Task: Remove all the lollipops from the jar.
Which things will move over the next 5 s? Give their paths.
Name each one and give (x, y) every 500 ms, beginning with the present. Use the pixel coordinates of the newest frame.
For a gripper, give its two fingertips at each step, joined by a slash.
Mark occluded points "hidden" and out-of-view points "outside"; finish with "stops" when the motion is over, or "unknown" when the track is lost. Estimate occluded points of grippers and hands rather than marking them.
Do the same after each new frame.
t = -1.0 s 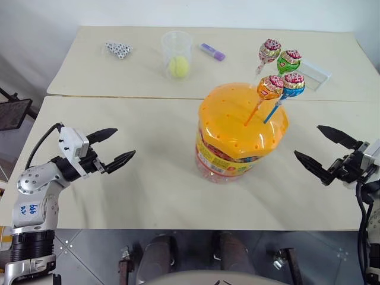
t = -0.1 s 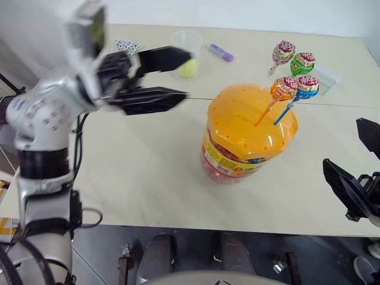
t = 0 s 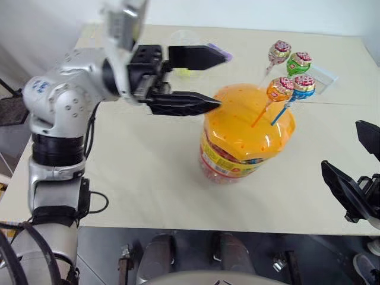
orange lollipop: (274, 99) (273, 99) (270, 96) (206, 37) (141, 87) (114, 166) (121, 159) (129, 153) (130, 154) hidden hidden
blue lollipop: (296, 97) (295, 96) (294, 97) (287, 94) (283, 93) (284, 93) (287, 94) (287, 98) (353, 45) (324, 110) (298, 144)
green lollipop: (294, 72) (294, 71) (292, 71) (284, 69) (280, 68) (282, 68) (285, 69) (288, 69) (300, 70) stops
pink lollipop: (276, 60) (275, 59) (273, 59) (265, 57) (263, 57) (265, 57) (268, 57) (271, 57) (281, 56) (275, 56) (276, 57)
left gripper: (227, 58)/(221, 104) (258, 96)/(256, 127) (271, 112)/(274, 118) (224, 43)/(225, 47) (151, 98)/(153, 102) (110, 167)/(115, 172) (127, 108)/(130, 138) (144, 111)/(145, 143) (153, 101)/(150, 138) (162, 112)/(161, 150) (162, 106)/(162, 143)
right gripper: (356, 122)/(322, 162) (368, 127)/(330, 162) (365, 134)/(328, 174) (345, 134)/(315, 181) (317, 146)/(299, 194) (300, 156)/(292, 200) (289, 107)/(276, 151) (260, 105)/(256, 125) (318, 51)/(316, 56) (316, 112)/(309, 120) (312, 122)/(303, 134)

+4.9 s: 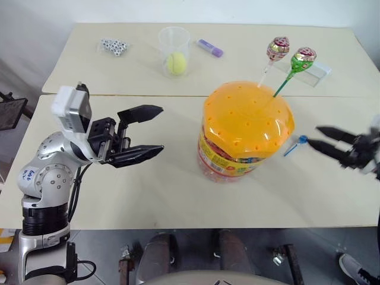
green lollipop: (297, 69) (302, 70) (309, 69) (347, 104) (332, 145) (327, 156) (329, 158) (329, 158) (327, 157) stops
pink lollipop: (275, 57) (280, 58) (285, 59) (284, 57) (277, 56) (278, 56) (281, 57) (328, 63) (363, 109) (326, 157) (316, 183)
left gripper: (163, 109)/(164, 147) (156, 92)/(156, 126) (150, 77)/(150, 108) (170, 100)/(168, 138) (174, 108)/(172, 147) (155, 82)/(156, 114) (153, 76)/(154, 106) (163, 90)/(162, 123) (172, 111)/(170, 150) (160, 123)/(159, 159) (140, 130)/(150, 156)
right gripper: (316, 128)/(306, 140) (295, 101)/(289, 109) (281, 77)/(279, 82) (331, 109)/(329, 112) (334, 143)/(324, 153) (319, 79)/(306, 105) (270, 68)/(263, 88) (305, 76)/(302, 87) (349, 121)/(348, 123) (330, 164)/(324, 169) (308, 125)/(293, 155)

